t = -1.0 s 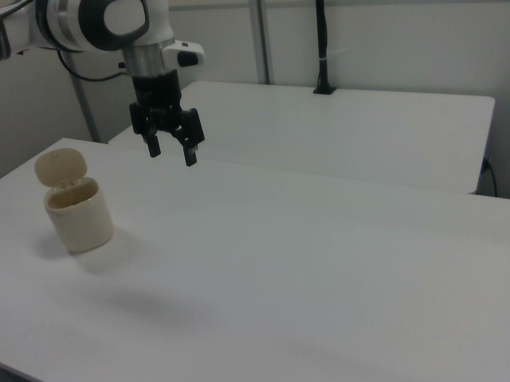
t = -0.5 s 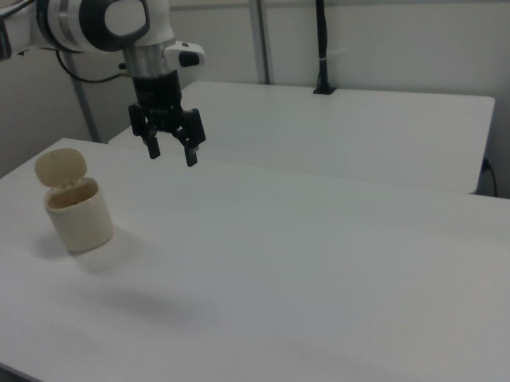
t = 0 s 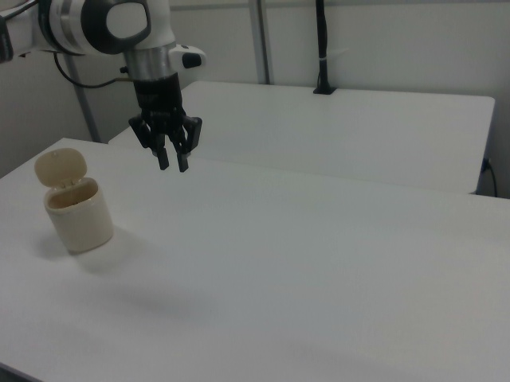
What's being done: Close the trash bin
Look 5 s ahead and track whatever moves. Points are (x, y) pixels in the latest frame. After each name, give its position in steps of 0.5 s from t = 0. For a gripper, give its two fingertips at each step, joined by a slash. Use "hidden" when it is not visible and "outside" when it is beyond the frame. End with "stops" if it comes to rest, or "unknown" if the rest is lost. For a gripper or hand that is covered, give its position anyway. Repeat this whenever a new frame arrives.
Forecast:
cream trash bin lid: (61, 167) (61, 167) (61, 167) (62, 171) (64, 177) (67, 182) (71, 191) stops
gripper: (186, 170)/(166, 167) (144, 167)/(143, 167) (95, 143)/(95, 143) (48, 136)/(48, 136) (60, 150)/(60, 150) (68, 177)/(67, 177) (76, 198)/(76, 198) (77, 203)/(77, 203) (80, 195)/(79, 196) (138, 167)/(118, 168) (182, 166)/(147, 161)

